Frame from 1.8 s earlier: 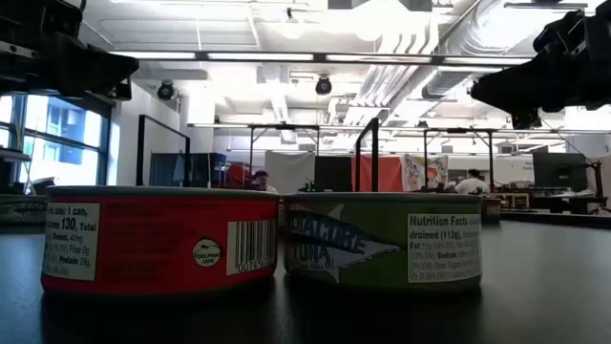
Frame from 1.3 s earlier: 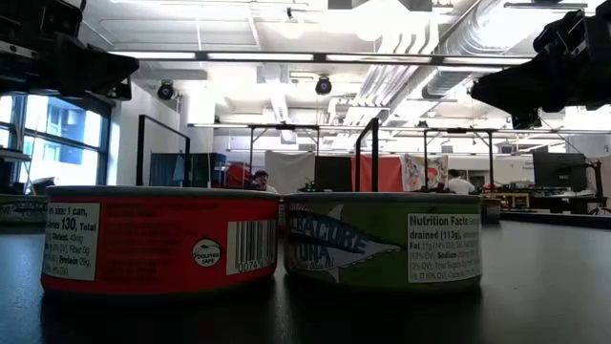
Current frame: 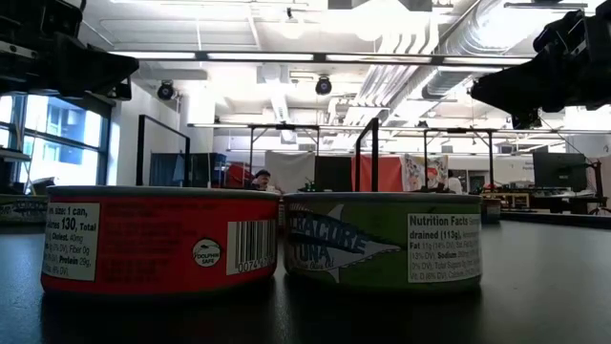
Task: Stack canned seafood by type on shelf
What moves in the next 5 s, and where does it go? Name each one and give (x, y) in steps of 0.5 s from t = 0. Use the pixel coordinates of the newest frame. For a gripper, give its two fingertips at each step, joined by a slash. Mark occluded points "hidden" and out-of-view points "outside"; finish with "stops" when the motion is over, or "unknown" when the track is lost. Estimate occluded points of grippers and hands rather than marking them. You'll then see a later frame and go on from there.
right gripper: (471, 94)/(475, 90) (471, 94)/(475, 90) (471, 94)/(475, 90) (470, 94)/(474, 90) (480, 35)/(486, 35) outside (306, 109)/(316, 103) (305, 173)/(313, 164) (309, 217)/(314, 207) (312, 208)/(318, 200) (297, 164)/(307, 159)

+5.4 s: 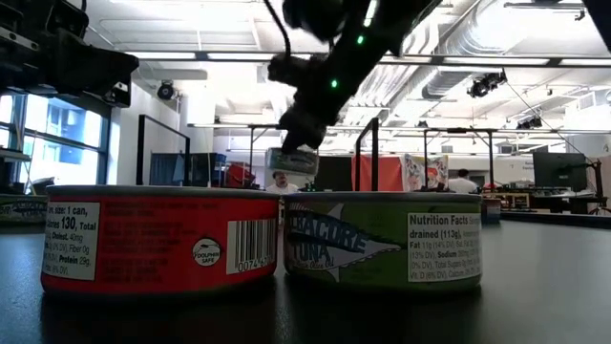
green tuna can: (292, 161) (320, 178) (334, 187) (336, 188) (338, 188) (340, 189) stops
right gripper: (284, 154)/(294, 151) (309, 171)/(319, 168) (319, 178)/(330, 175) (305, 160)/(314, 156) (311, 167)/(319, 163) (315, 165)/(322, 161) (313, 146)/(320, 143) (346, 147)/(352, 144) (378, 148)/(384, 146) (417, 142)/(421, 141) (435, 174)/(441, 172)

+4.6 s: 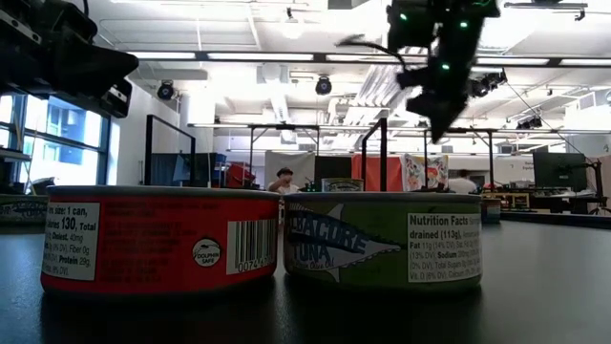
right gripper: (433, 143)/(437, 141) (436, 182)/(441, 180) (441, 207)/(448, 204) (440, 205)/(448, 202) (427, 203)/(437, 200) (437, 205)/(448, 203) (424, 202)/(435, 198) (393, 179)/(400, 174) (377, 197)/(377, 188) (358, 201)/(361, 193) (337, 178)/(347, 173)

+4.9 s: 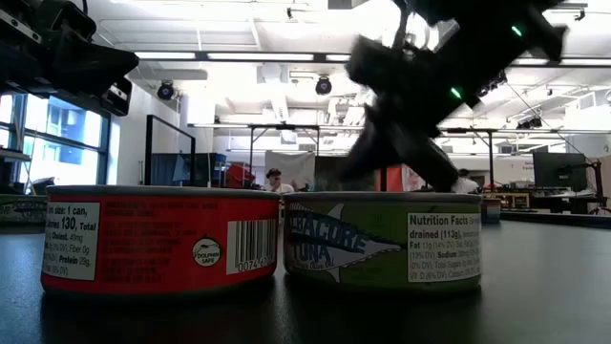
green tuna can: (347, 183) (345, 185) (342, 187) (346, 187) (350, 187) (361, 187) (363, 187) (363, 187) (360, 187) stops
black metal-framed shelf: (266, 172) (267, 172) (267, 172) (271, 172) (273, 171) (281, 169) stops
left gripper: (138, 59)/(135, 64) (138, 59)/(135, 64) (138, 59)/(135, 64) (138, 59)/(135, 64) (138, 59)/(135, 64) (138, 58)/(135, 63) (142, 58)/(138, 63) (159, 89)/(156, 92) (168, 132)/(164, 134) (175, 135)/(170, 136) (175, 103)/(171, 104)
right gripper: (337, 178)/(347, 172) (335, 179)/(346, 175) (334, 180)/(344, 177) (324, 172)/(333, 170) (317, 166)/(323, 163) (332, 174)/(338, 171) (318, 140)/(324, 139) (391, 153)/(398, 153) (378, 145)/(384, 147) (344, 135)/(349, 136) (281, 148)/(290, 148)

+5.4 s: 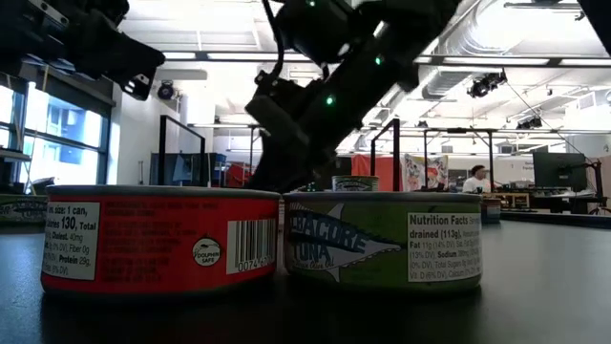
red seafood can: (282, 215) (282, 215) hidden hidden hidden (282, 215) (280, 215) (276, 215) (273, 215) (261, 206) (230, 191)
left gripper: (164, 57)/(160, 61) (170, 68)/(166, 72) (174, 84)/(170, 88) (175, 92)/(171, 95) (177, 100)/(173, 103) (178, 104)/(174, 107) (174, 103)/(170, 106) (169, 102)/(165, 105) (171, 103)/(167, 106) (173, 107)/(169, 110) (180, 115)/(175, 118)
right gripper: (239, 199)/(252, 198) (253, 163)/(264, 162) (272, 213)/(281, 207) (271, 205)/(276, 196) (271, 197)/(270, 185) (264, 188)/(263, 180) (263, 210)/(271, 203) (265, 206)/(271, 196) (256, 185)/(263, 179) (255, 186)/(265, 182) (258, 183)/(271, 181)

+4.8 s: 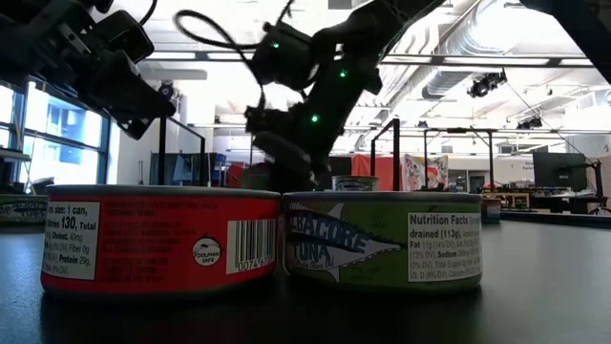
red seafood can: (246, 192) (205, 188) (188, 186) (172, 184) (155, 183) (172, 185) (186, 187) (198, 188) (197, 188) (202, 187) (203, 187)
left gripper: (176, 111)/(171, 114) (186, 120)/(180, 124) (149, 132)/(165, 129) (112, 143)/(149, 134) (74, 155)/(134, 140) (128, 153)/(150, 144) (158, 140)/(167, 132) (174, 118)/(184, 108) (149, 150)/(176, 134) (128, 184)/(153, 178) (124, 190)/(141, 184)
right gripper: (262, 206)/(276, 204) (253, 147)/(264, 147) (251, 140)/(264, 147) (249, 133)/(265, 146) (247, 126)/(266, 145) (234, 147)/(257, 162) (236, 159)/(254, 169) (248, 167)/(256, 172) (234, 190)/(245, 192) (225, 171)/(248, 180) (253, 146)/(279, 153)

